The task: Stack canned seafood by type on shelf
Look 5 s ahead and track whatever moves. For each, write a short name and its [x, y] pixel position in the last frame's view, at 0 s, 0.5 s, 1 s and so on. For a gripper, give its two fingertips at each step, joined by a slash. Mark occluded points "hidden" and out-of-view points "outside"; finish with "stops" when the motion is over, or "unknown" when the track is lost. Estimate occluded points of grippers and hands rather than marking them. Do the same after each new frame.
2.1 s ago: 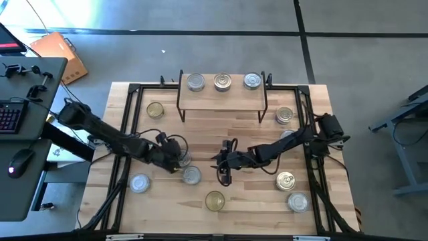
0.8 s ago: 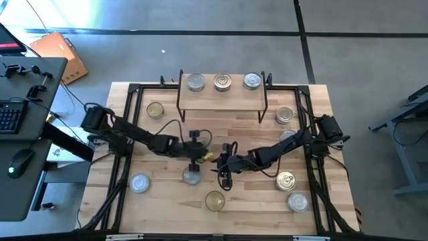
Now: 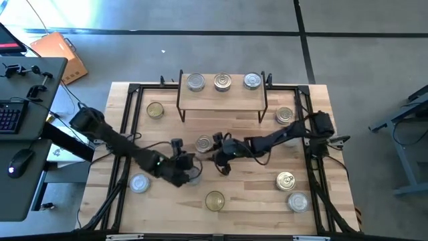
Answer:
gold-lidded can with blue label: [204, 144] [205, 144] [213, 151] [216, 159] [216, 159] [214, 160] [213, 159] stops
robot's left gripper: [195, 153]/[195, 153] [194, 155]/[194, 156] [204, 153]/[204, 160] [211, 162]/[210, 166] [211, 166]/[211, 166] [211, 164]/[211, 164] [211, 163]/[211, 163] [211, 159]/[211, 159] [210, 157]/[210, 157] [213, 166]/[212, 169] [212, 161]/[211, 164]
robot's right gripper: [207, 158]/[206, 152] [207, 151]/[206, 150] [214, 160]/[214, 160] [216, 166]/[216, 166] [214, 167]/[214, 165] [224, 169]/[219, 160] [231, 163]/[229, 154] [224, 174]/[222, 164] [219, 166]/[218, 154] [218, 165]/[217, 153] [222, 173]/[222, 160]

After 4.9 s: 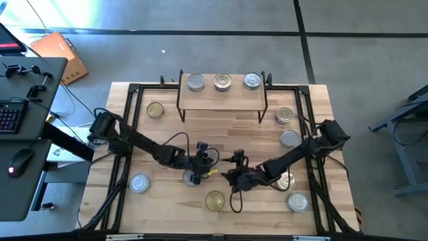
gold-lidded can with blue label: [210, 157] [211, 158] [213, 158] [214, 157] [215, 154] [218, 152] [245, 139] [249, 135] [241, 127] [221, 102] [221, 101]
robot's left gripper: [213, 160]/[212, 165] [211, 163]/[211, 163] [213, 162]/[213, 162] [215, 163]/[215, 163] [215, 158]/[215, 158] stops
robot's right gripper: [221, 172]/[222, 159] [223, 175]/[221, 164] [220, 167]/[217, 156] [217, 166]/[215, 156] [217, 160]/[217, 153] [219, 158]/[219, 152] [246, 146]/[248, 140] [247, 144]/[250, 137] [241, 137]/[243, 131] [222, 103]/[223, 96] [224, 108]/[224, 102]

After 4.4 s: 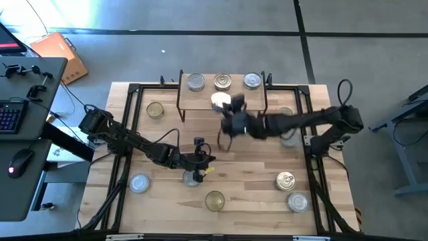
robot's left gripper: [216, 158]/[216, 158] [217, 157]/[217, 157] [217, 157]/[217, 157] [217, 157]/[217, 157] [215, 157]/[215, 157] [211, 168]/[211, 168] [198, 177]/[198, 177] [194, 168]/[194, 168] [196, 164]/[196, 164] [196, 167]/[196, 167] [195, 177]/[195, 177]
robot's right gripper: [223, 109]/[223, 103] [224, 108]/[225, 101] [224, 108]/[224, 100] [224, 109]/[225, 96] [226, 105]/[230, 92] [219, 139]/[222, 124] [223, 169]/[225, 154] [225, 171]/[227, 156] [224, 168]/[226, 153] [225, 174]/[228, 160] [222, 176]/[225, 162]

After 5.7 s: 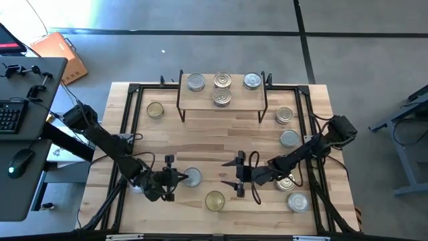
silver pull-tab can: [192, 177] [192, 177] [194, 177] [196, 178] [197, 178] [200, 175] [208, 163] [225, 137] [241, 111] [249, 99] [249, 98]
robot's left gripper: [188, 176]/[188, 176] [191, 176]/[190, 181] [195, 184]/[194, 191] [196, 184]/[196, 185] [196, 185]/[196, 185] [201, 180]/[201, 180] [200, 175]/[200, 176] [194, 168]/[195, 171] stops
robot's right gripper: [221, 181]/[222, 166] [222, 184]/[221, 169] [222, 184]/[222, 169] [222, 184]/[222, 169] [215, 188]/[211, 175] [208, 182]/[203, 171] [212, 174]/[211, 169] [238, 125]/[240, 120] [247, 106]/[248, 101] [249, 110]/[252, 101] [248, 114]/[253, 105]

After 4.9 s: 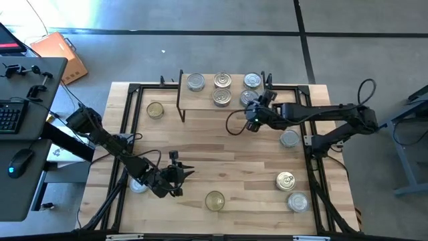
plain silver can: [139, 183] [139, 183] hidden [156, 169] [174, 147] [179, 141] [179, 141] [180, 141] [187, 151] [194, 161] [195, 162]
robot's left gripper: [194, 168]/[195, 171] [180, 175]/[180, 178] [152, 181]/[153, 183] [154, 184]/[155, 185] [178, 179]/[178, 179] [179, 156]/[181, 161] [183, 143]/[184, 151] [181, 146]/[181, 147] [188, 160]/[188, 160] [194, 163]/[194, 163] [194, 164]/[194, 164]
robot's right gripper: [250, 110]/[254, 101] [234, 158]/[236, 147] [232, 170]/[233, 160] [231, 167]/[232, 157] [230, 165]/[232, 154] [230, 167]/[232, 156] [230, 167]/[232, 156] [230, 167]/[232, 156] [230, 167]/[232, 156] [228, 170]/[228, 160] [210, 169]/[208, 159]

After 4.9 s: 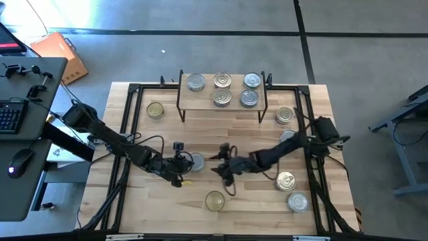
plain silver can: [195, 162] [196, 162] [199, 161] [198, 162] [199, 160] [194, 139] [193, 100] stops
robot's left gripper: [194, 163]/[194, 163] [193, 166]/[192, 173] [196, 169]/[196, 169] [198, 169]/[198, 169] [201, 165]/[201, 165] [186, 166]/[186, 167] [181, 164]/[181, 165] stops
robot's right gripper: [211, 169]/[210, 159] [210, 172]/[208, 162] [209, 177]/[205, 167] [207, 172]/[203, 163] [202, 165]/[199, 157] [196, 146]/[196, 142] [194, 101]/[194, 96] [196, 105]/[196, 97] [194, 107]/[194, 97] [194, 117]/[194, 106] [221, 152]/[221, 144]

